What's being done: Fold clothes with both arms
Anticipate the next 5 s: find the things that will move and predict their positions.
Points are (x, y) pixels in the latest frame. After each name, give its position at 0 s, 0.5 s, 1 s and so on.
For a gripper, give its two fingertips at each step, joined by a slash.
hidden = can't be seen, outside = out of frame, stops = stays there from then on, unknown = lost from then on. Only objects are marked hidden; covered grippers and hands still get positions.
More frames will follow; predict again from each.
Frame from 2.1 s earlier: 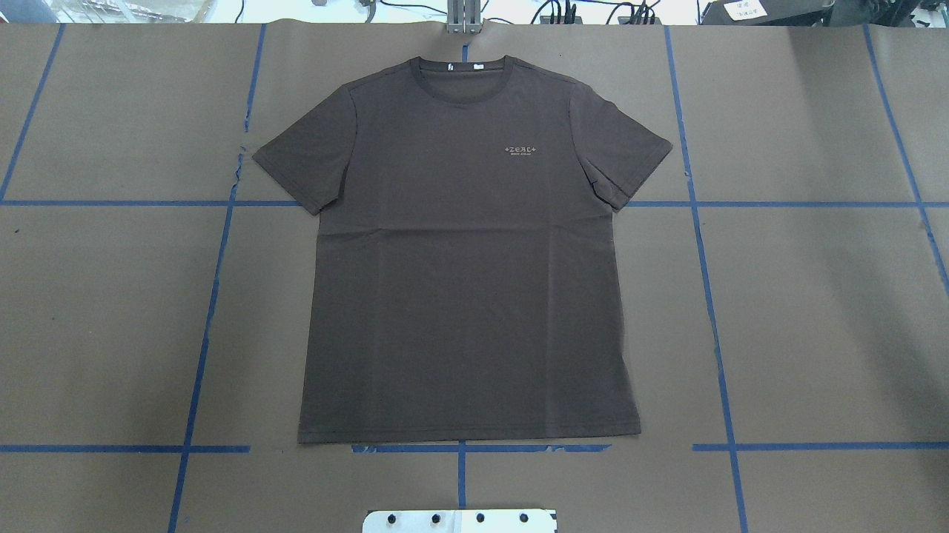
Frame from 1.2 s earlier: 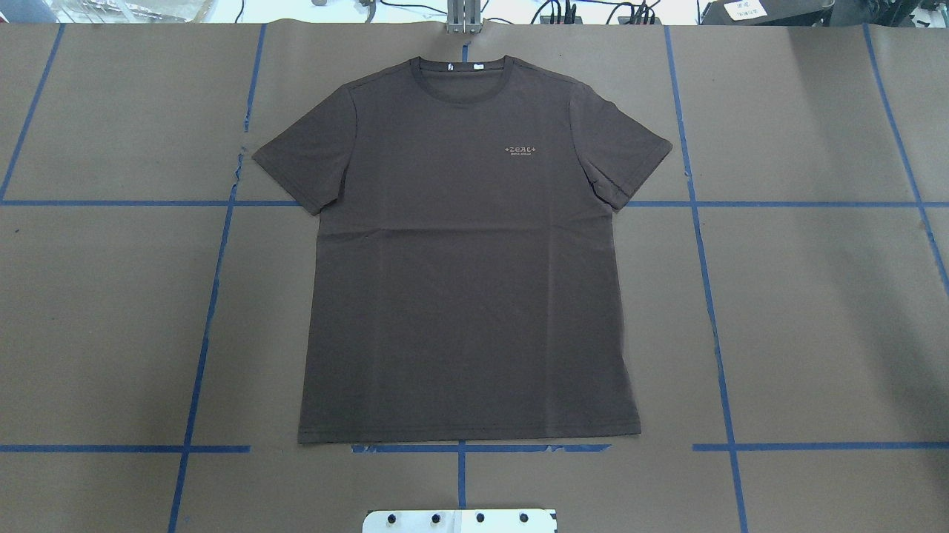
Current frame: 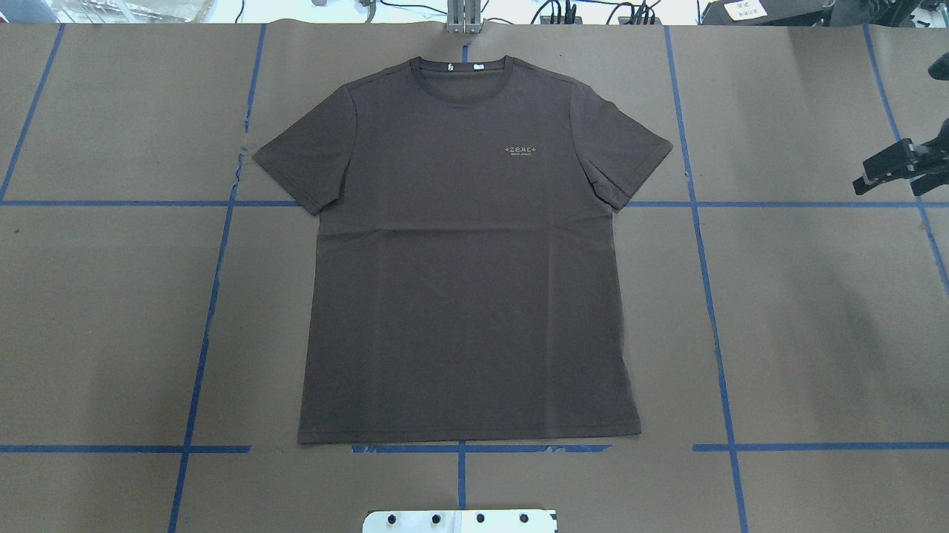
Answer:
robot's right gripper: (854, 189)/(908, 190) (709, 130)/(756, 142) (657, 136)/(694, 147) (651, 142)/(683, 150) (662, 147)/(673, 150) (660, 143)/(661, 143) (615, 136)/(616, 136) (563, 149)/(564, 149) (555, 140)/(555, 140) (549, 130)/(550, 130) (543, 123)/(550, 126)

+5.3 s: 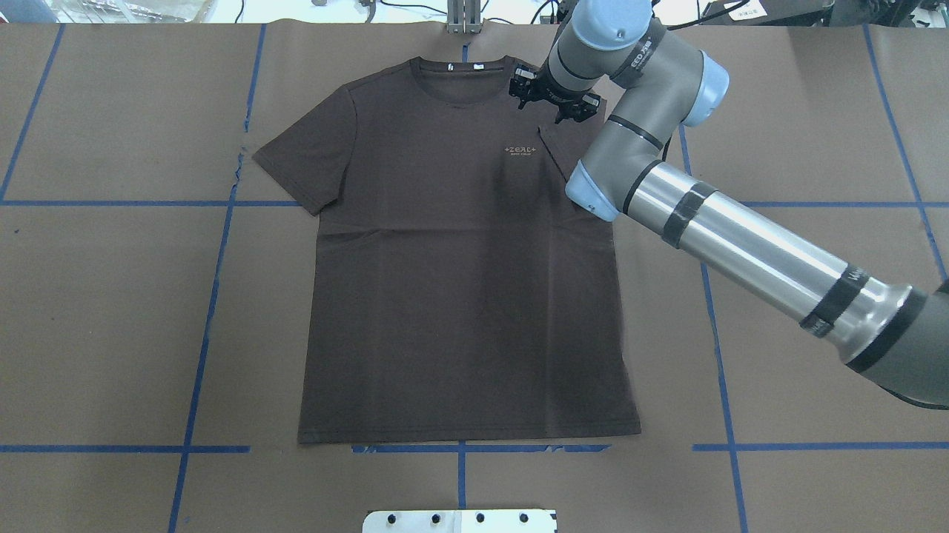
robot's left gripper: outside (81, 160)/(136, 155) (216, 160)/(265, 154) (251, 152)/(281, 149) (250, 157)/(274, 157) (248, 158)/(271, 158) (257, 158)/(269, 158) (270, 150)/(270, 150) (256, 149)/(260, 150) (245, 152)/(265, 152) (248, 154)/(267, 154)
robot's right gripper: (528, 109)/(557, 121) (583, 126)/(630, 150) (660, 162)/(707, 188) (681, 173)/(728, 199) stops

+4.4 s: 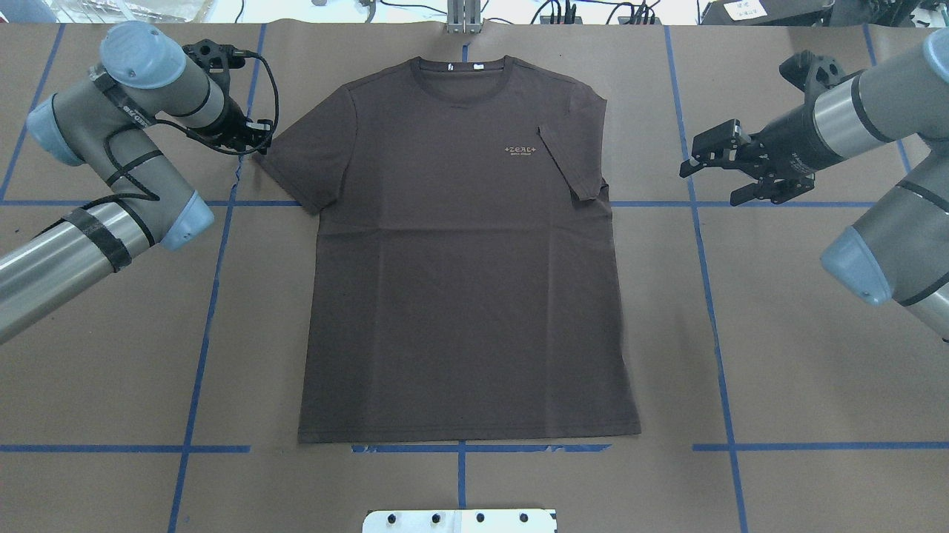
robot's left gripper: (246, 151)/(264, 152) (247, 153)/(266, 153) (251, 157)/(267, 157) (262, 157)/(263, 157) (289, 152)/(290, 151) (337, 142)/(338, 142) (361, 142)/(362, 141) (369, 142)/(370, 142) (372, 142)/(373, 142) (373, 141)/(377, 140) (357, 143)/(393, 133)
robot's right gripper: (682, 173)/(729, 199) (682, 173)/(728, 199) (682, 173)/(729, 199) (682, 173)/(728, 199) (682, 173)/(728, 199) (683, 173)/(729, 199) (684, 173)/(730, 200) (684, 173)/(730, 199) (683, 173)/(729, 200) (682, 172)/(728, 199) (668, 183)/(714, 213)

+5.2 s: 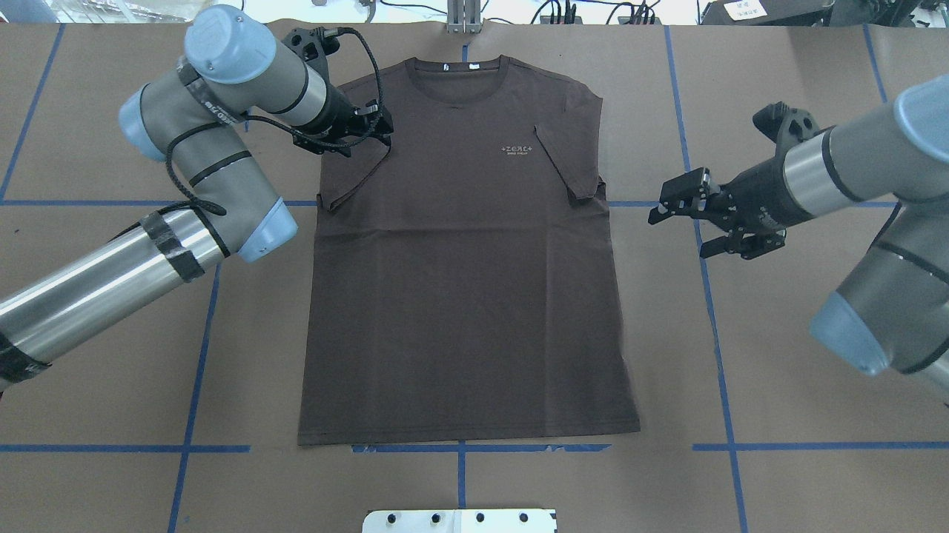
robot's left gripper: (350, 154)/(387, 144) (333, 196)/(368, 183) (313, 218)/(351, 203) (312, 222)/(350, 207) (314, 222)/(352, 207) (315, 222)/(353, 207) (317, 223)/(355, 206) (317, 315)/(356, 299) (307, 417)/(348, 400) (296, 445)/(338, 429) (292, 446)/(331, 431)
robot's right gripper: (650, 225)/(698, 255) (603, 328)/(652, 356) (585, 380)/(630, 409) (601, 389)/(643, 419) (609, 404)/(649, 432) (618, 414)/(643, 432) (630, 423)/(631, 424) (632, 427)/(633, 428) stops

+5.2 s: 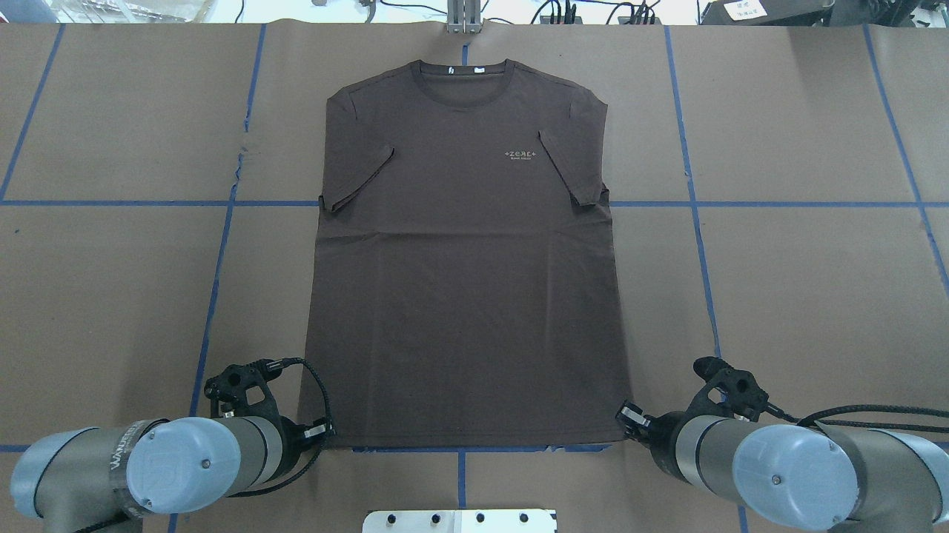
dark brown T-shirt: (466, 262) (466, 267) (466, 279) (467, 257) (468, 235) (468, 211) (465, 200) (457, 189) stops
robot's left gripper: (296, 444)/(326, 433) (307, 442)/(308, 442) (305, 462)/(305, 462) (310, 455)/(311, 454) (323, 285)/(324, 285) (319, 183)/(319, 182) (327, 156)/(327, 156) (318, 131)/(318, 131) (314, 118)/(314, 118) (312, 119)/(313, 119) (314, 121)/(331, 116)
robot's right gripper: (631, 430)/(632, 431) (631, 427)/(633, 428) (646, 451)/(647, 452) (658, 422)/(659, 423) (635, 289)/(636, 289) (628, 179)/(629, 180) (612, 152)/(613, 153) (602, 143)/(603, 144) (600, 116)/(601, 116) (601, 118)/(603, 119) (584, 113)/(601, 124)

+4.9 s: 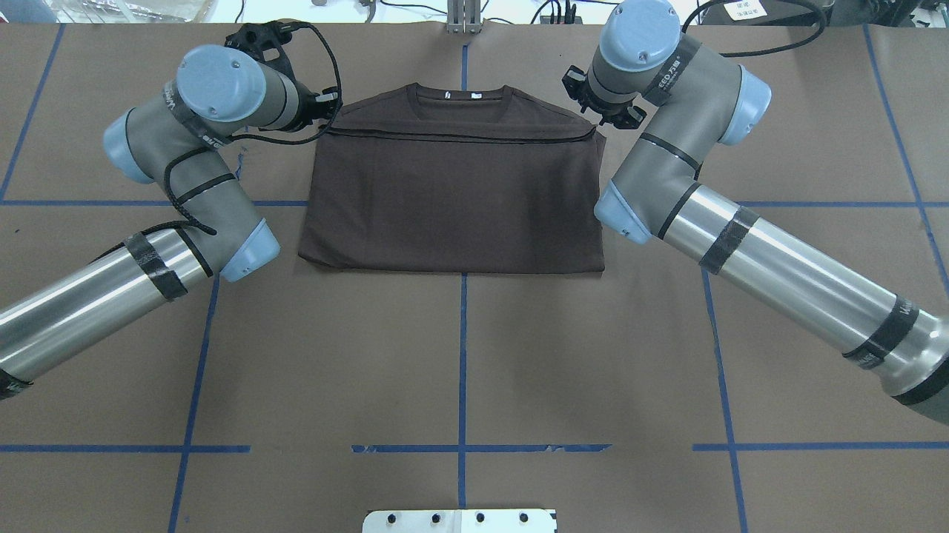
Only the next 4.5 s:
dark brown T-shirt: (455, 184) (455, 184) (455, 184) (455, 184) (455, 184) (459, 189) (463, 195) (509, 287) (547, 388) (549, 395)
robot's left gripper: (312, 120)/(327, 115) (321, 131)/(340, 125) (324, 132)/(343, 126) (327, 131)/(345, 123) (325, 131)/(344, 124) (322, 133)/(341, 126) (321, 134)/(340, 127) (336, 135)/(355, 128) (343, 151)/(366, 142) (343, 199)/(369, 187)
robot's right gripper: (587, 112)/(602, 123) (583, 188)/(605, 202) (585, 242)/(614, 261) (585, 259)/(615, 279) (587, 268)/(604, 280) (594, 273)/(594, 273) (603, 292)/(603, 292) (614, 445)/(614, 445) outside (608, 530)/outside

